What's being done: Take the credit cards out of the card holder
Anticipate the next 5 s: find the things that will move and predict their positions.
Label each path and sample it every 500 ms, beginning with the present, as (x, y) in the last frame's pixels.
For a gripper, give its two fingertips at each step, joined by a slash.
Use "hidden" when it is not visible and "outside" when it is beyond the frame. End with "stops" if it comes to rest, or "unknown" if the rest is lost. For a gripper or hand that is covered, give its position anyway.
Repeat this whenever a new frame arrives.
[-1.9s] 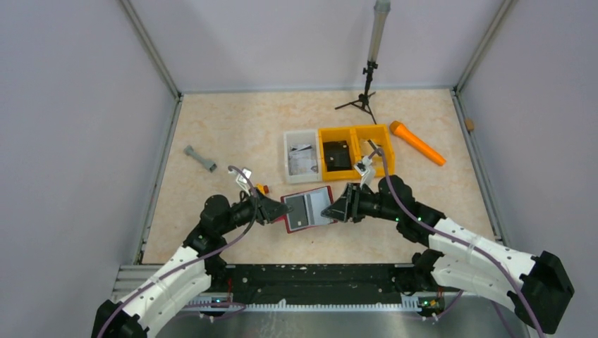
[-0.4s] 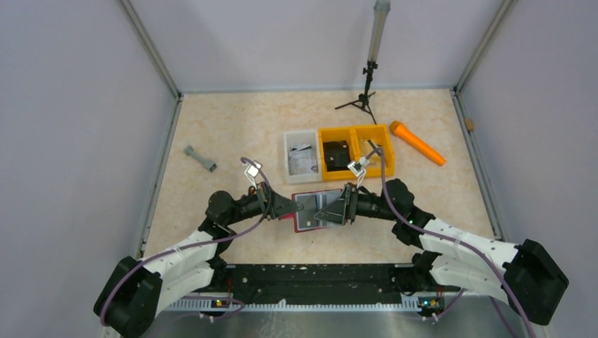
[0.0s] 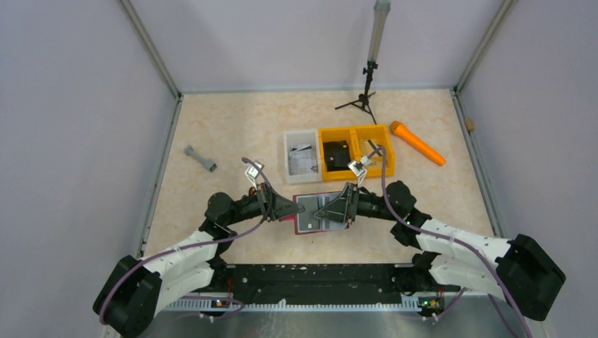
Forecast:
red card holder: (320, 213) (320, 215) (318, 216) (314, 214) (304, 213) (294, 211) stops
black credit card: (308, 213) (309, 215) (313, 216) (318, 214) (326, 206) (333, 193) (334, 177) (335, 161) (336, 154) stops
robot's left gripper: (304, 207)/(304, 207) (304, 207)/(304, 207) (303, 208)/(303, 208) (301, 208)/(301, 208) (297, 206)/(297, 206) (287, 205)/(287, 205) (285, 206)/(285, 206) stops
robot's right gripper: (313, 214)/(314, 212) (313, 214)/(313, 214) (316, 215)/(316, 214) (322, 213)/(322, 213) (328, 210)/(328, 210) (340, 188)/(340, 188) (344, 158)/(344, 158) (337, 147)/(337, 147) (337, 146)/(337, 146) (337, 142)/(337, 147) (334, 139)/(334, 146)

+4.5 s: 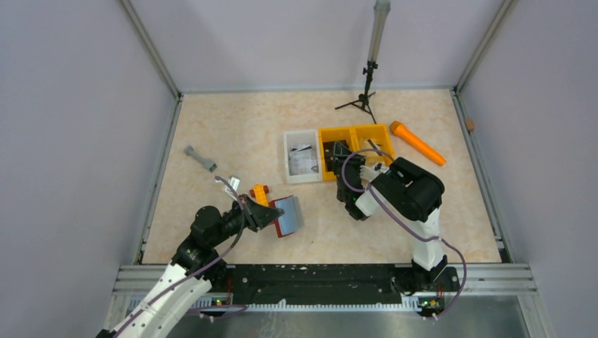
red card holder: (288, 216) (290, 214) (292, 211) (297, 204) (301, 190) (305, 182) (310, 181) (316, 183) (318, 187) (319, 193) (320, 198)
robot's left gripper: (282, 210)/(282, 210) (283, 209)/(283, 209) (286, 205)/(286, 205) (288, 197)/(288, 197) (291, 183)/(291, 183) (292, 174)/(292, 174) (298, 171)/(298, 171) (302, 174)/(302, 174) (299, 179)/(299, 179) (287, 181)/(295, 183) (302, 196)/(311, 194)
robot's right gripper: (337, 142)/(337, 147) (334, 139)/(334, 146) (319, 165)/(324, 168) (321, 191)/(330, 192) (332, 188)/(330, 197) (336, 182)/(329, 192) (333, 178)/(327, 190) (341, 176)/(330, 184) (336, 182)/(335, 183) (334, 184)/(334, 184) (335, 193)/(336, 193)

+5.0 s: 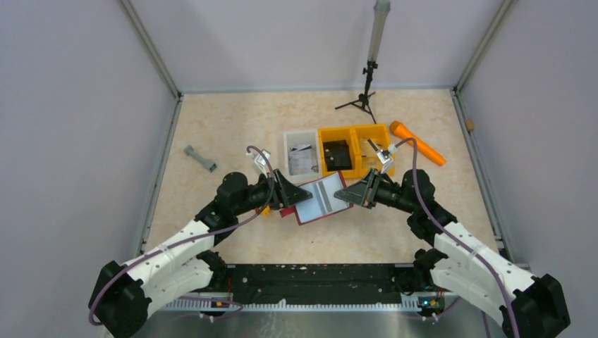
robot's left gripper: (303, 195)/(311, 194) (311, 200)/(316, 198) (316, 200)/(316, 200) stops
robot's right gripper: (336, 193)/(336, 194) (335, 195)/(335, 195) (333, 196)/(335, 196) (332, 197)/(334, 198) (332, 198)/(333, 198) (332, 200)/(333, 200) (331, 200)/(331, 200) (331, 201)/(331, 201) (328, 205)/(331, 205) stops

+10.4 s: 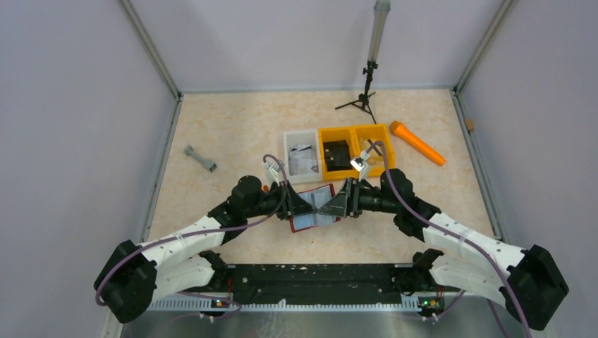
red card holder: (313, 208) (315, 207) (318, 207) (316, 208) (315, 208) (314, 208) (313, 212) (313, 211) (316, 207) (324, 210) (330, 212)
robot's left gripper: (314, 210)/(316, 209) (316, 209)/(318, 208) (317, 207)/(319, 206) (316, 208)/(317, 207) (314, 209)/(316, 208) (314, 209)/(316, 208) (315, 213)/(317, 212) (315, 212)/(317, 212) (311, 209)/(317, 208) (298, 212)/(314, 211) (308, 208)/(327, 209)
robot's right gripper: (318, 210)/(324, 210) (326, 210)/(328, 210) (331, 210)/(331, 210) (331, 210)/(331, 210) (331, 212)/(332, 212) (330, 212)/(331, 212) (326, 216)/(327, 216) (325, 215)/(326, 215) (328, 210)/(329, 210) (338, 213)/(339, 213) (339, 215)/(341, 215)

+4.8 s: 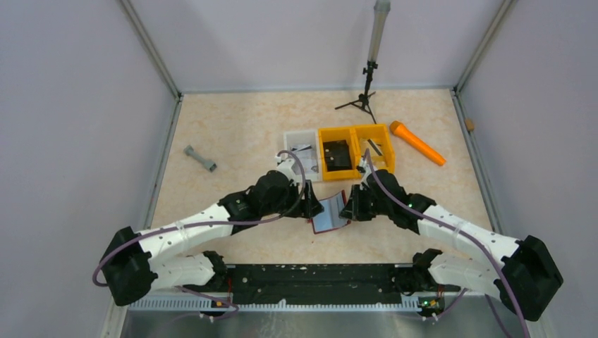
red card holder: (330, 212) (330, 214) (330, 215) (330, 215) (330, 216) (331, 217) (331, 213) (322, 211) (317, 203) (315, 205) (314, 208)
robot's left gripper: (303, 206)/(322, 208) (315, 205)/(335, 205) (322, 203)/(338, 203) (326, 203)/(337, 203) (326, 204)/(337, 205) (321, 210)/(325, 210) (290, 216)/(310, 216) (282, 206)/(297, 202) (296, 200)/(302, 199) (301, 209)/(301, 209) (300, 213)/(300, 213)
robot's right gripper: (340, 215)/(342, 214) (341, 216)/(342, 216) (340, 216)/(342, 216) (340, 217)/(341, 216) (340, 217)/(342, 217) (343, 215)/(345, 215) (343, 212)/(345, 212) (334, 208)/(335, 209) (333, 201)/(334, 201) (333, 199)/(334, 199) (335, 193)/(346, 192)

